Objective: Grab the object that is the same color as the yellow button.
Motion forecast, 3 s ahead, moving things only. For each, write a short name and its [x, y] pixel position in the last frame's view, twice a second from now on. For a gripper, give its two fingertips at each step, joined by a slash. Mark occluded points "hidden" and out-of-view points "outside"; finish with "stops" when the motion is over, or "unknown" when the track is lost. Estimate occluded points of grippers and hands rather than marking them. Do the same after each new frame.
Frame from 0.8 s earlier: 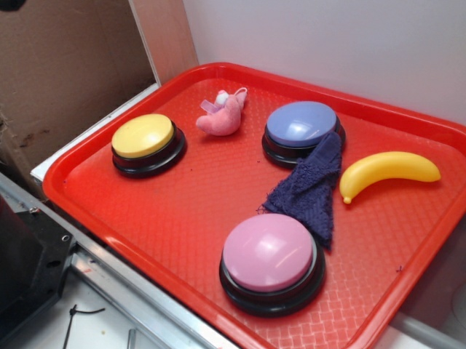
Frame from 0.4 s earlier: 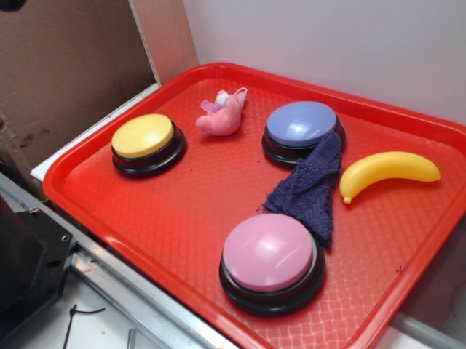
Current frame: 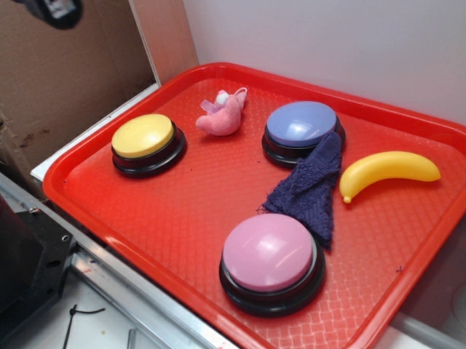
yellow toy banana: [387, 168] [387, 168] [387, 168] [387, 168] [386, 167] [354, 139] [322, 110]
robot's right gripper: [37, 2]/[71, 21] [177, 34]/[209, 58] [294, 92]/[333, 124] [357, 126]/[391, 165] [374, 148]/[402, 190] [377, 164]/[394, 194] [323, 126]/[344, 151]

